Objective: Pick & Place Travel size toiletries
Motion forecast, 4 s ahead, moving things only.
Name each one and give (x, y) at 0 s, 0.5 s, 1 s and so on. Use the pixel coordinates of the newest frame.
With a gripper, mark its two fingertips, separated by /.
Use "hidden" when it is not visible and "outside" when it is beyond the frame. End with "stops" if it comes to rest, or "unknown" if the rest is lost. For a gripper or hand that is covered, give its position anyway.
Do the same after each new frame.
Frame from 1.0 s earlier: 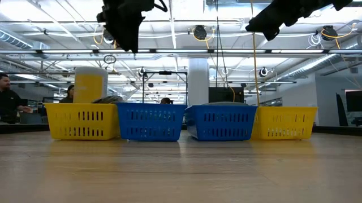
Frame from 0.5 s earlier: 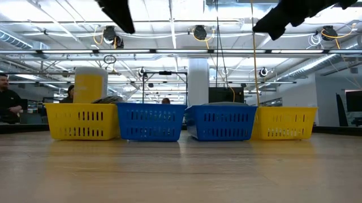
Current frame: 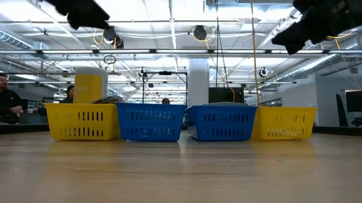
robot's left gripper: (112, 27)/(111, 19) (99, 47)/(95, 38) (94, 68)/(88, 60) (91, 86)/(89, 78) stops
robot's right gripper: (277, 36)/(274, 39) (290, 49)/(286, 51) (288, 61)/(285, 63) (290, 68)/(286, 70) (289, 70)/(285, 72) (289, 59)/(285, 62) stops

